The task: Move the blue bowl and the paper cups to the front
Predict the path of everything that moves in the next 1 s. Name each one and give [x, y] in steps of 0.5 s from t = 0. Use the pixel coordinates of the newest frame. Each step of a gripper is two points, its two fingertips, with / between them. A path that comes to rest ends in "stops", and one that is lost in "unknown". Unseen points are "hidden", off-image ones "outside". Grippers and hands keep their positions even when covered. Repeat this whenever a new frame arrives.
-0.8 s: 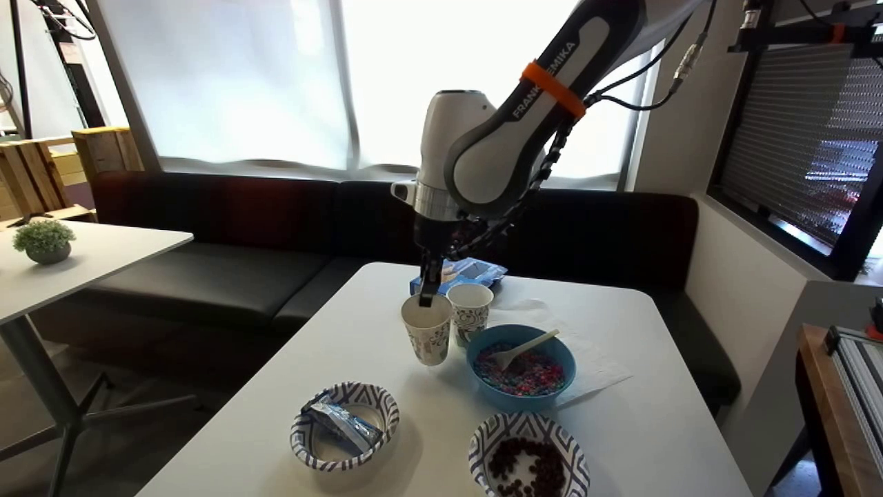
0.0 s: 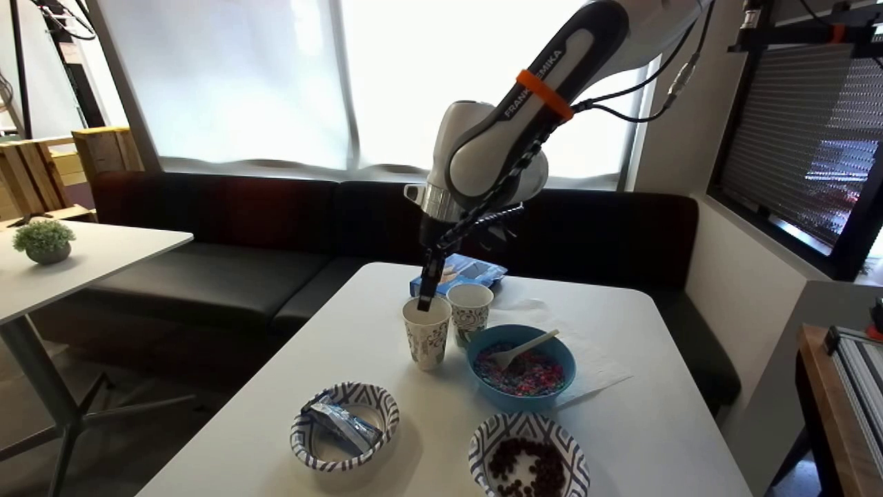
gripper: [425, 301]/[423, 309] [419, 273]/[413, 294] [434, 244]/[418, 268]

